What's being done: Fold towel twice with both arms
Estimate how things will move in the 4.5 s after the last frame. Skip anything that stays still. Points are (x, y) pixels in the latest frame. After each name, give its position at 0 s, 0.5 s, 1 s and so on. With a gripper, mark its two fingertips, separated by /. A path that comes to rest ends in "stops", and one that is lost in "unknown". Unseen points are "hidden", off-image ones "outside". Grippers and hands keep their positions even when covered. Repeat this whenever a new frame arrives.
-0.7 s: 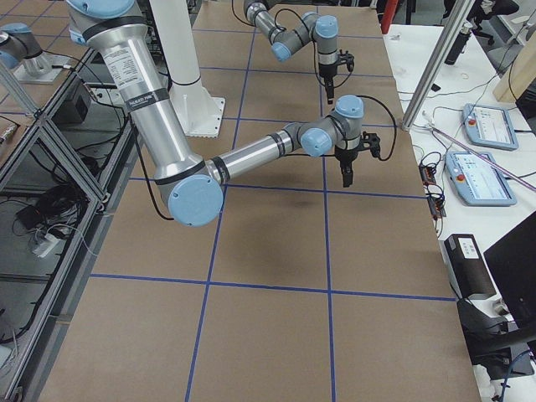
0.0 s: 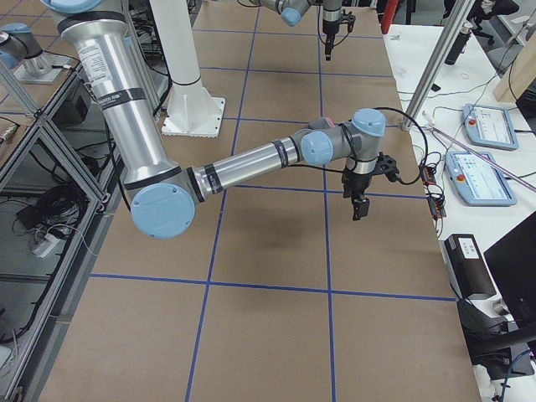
robot's left gripper: (331, 45)/(328, 56) (334, 10)/(328, 20) outside/(316, 2) outside outside stops
robot's right gripper: (346, 201)/(356, 222) (328, 240)/(340, 267) (304, 270)/(313, 301) (293, 279)/(299, 312) (296, 277)/(301, 309) (297, 276)/(302, 308) (297, 275)/(302, 307) (300, 271)/(303, 302) stops

